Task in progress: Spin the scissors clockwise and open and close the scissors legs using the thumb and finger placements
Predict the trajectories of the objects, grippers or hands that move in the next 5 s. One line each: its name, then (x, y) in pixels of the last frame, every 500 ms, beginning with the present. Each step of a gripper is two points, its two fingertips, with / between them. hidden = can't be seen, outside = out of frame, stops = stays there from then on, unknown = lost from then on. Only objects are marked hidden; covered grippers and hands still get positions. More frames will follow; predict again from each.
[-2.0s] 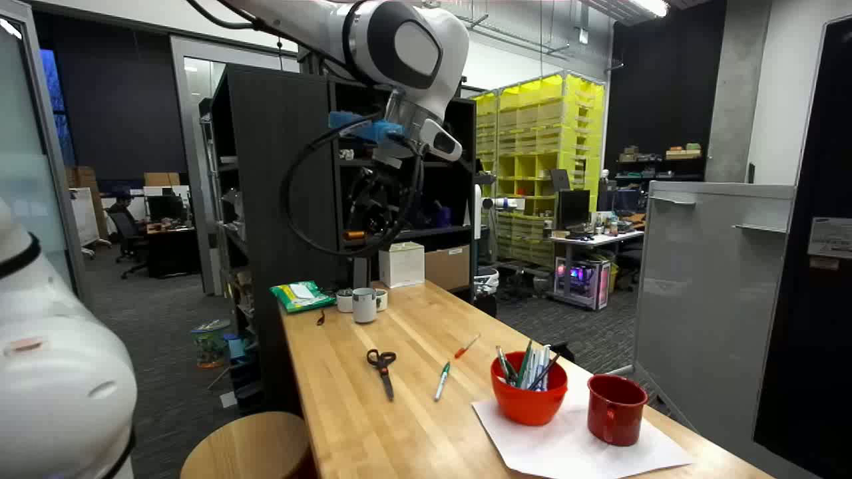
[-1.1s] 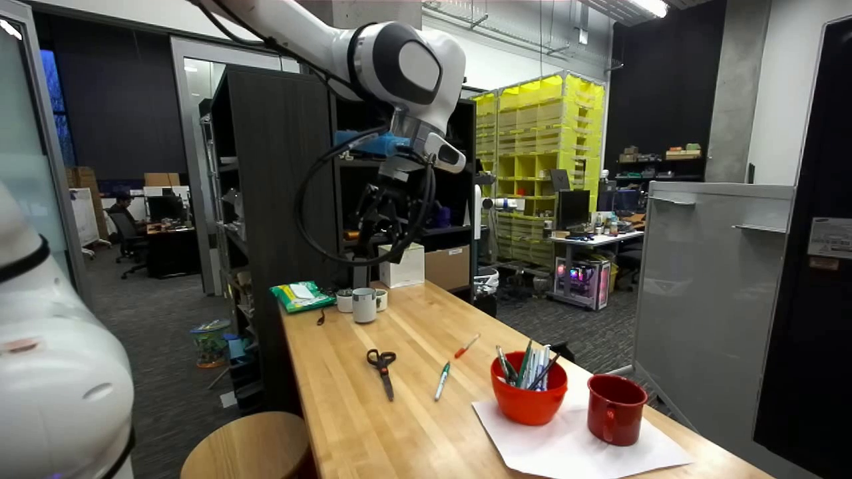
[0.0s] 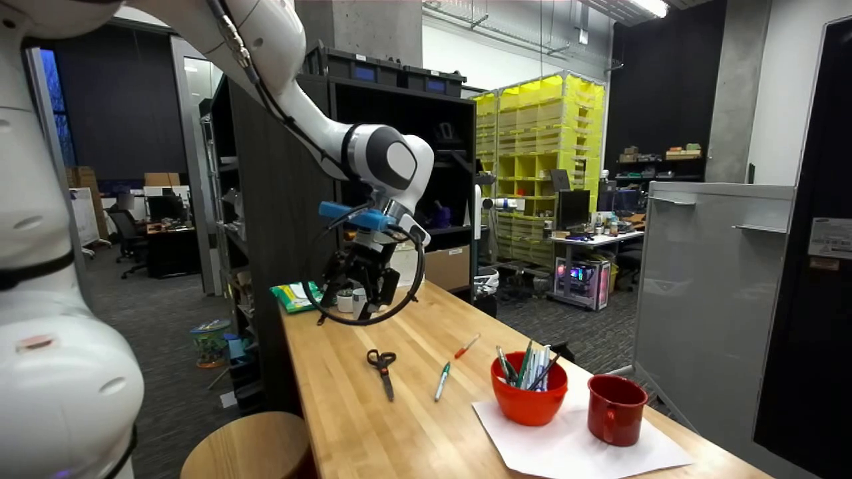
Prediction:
gripper: (360, 326)/(326, 309) (341, 355)/(307, 335) (334, 368)/(301, 347) (338, 369)/(306, 347) (357, 386)/(333, 363) (367, 403)/(352, 379) (367, 412)/(358, 387) (363, 409)/(360, 398) (360, 402)/(360, 401) (364, 400)/(364, 400) (374, 398)/(374, 397)

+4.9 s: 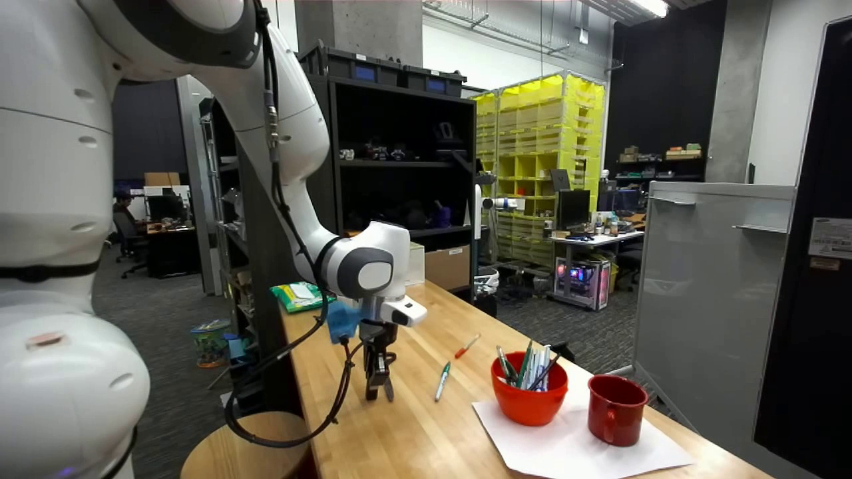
gripper: (372, 398)/(371, 398) (380, 395)/(380, 395) (389, 391)/(389, 391) (395, 388)/(395, 388) (400, 386)/(400, 385) (406, 382)/(406, 382) (409, 380)/(409, 380) (414, 377)/(413, 377) (414, 375)/(414, 375) (385, 371)/(385, 371) (354, 366)/(353, 364)

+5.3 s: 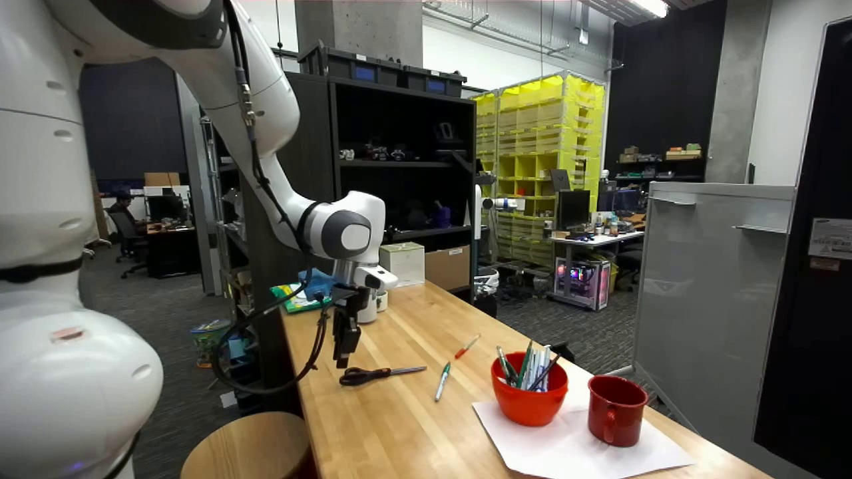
gripper: (342, 368)/(339, 360) (342, 366)/(335, 348) (343, 363)/(335, 344) (343, 363)/(335, 345) (351, 362)/(342, 345) (354, 368)/(345, 351) (353, 375)/(345, 361) (352, 377)/(347, 367) (356, 376)/(351, 367) (363, 376)/(358, 367) (367, 376)/(362, 367)

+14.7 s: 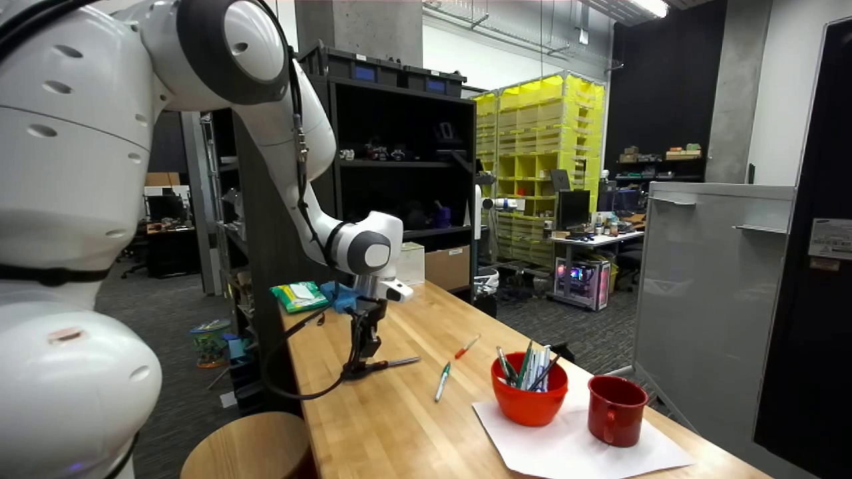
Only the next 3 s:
gripper: (360, 370)/(358, 367) (358, 371)/(356, 367) (358, 361)/(356, 358) (364, 340)/(362, 338) (353, 328)/(345, 321) (370, 317)/(351, 305) (412, 309)/(393, 297)

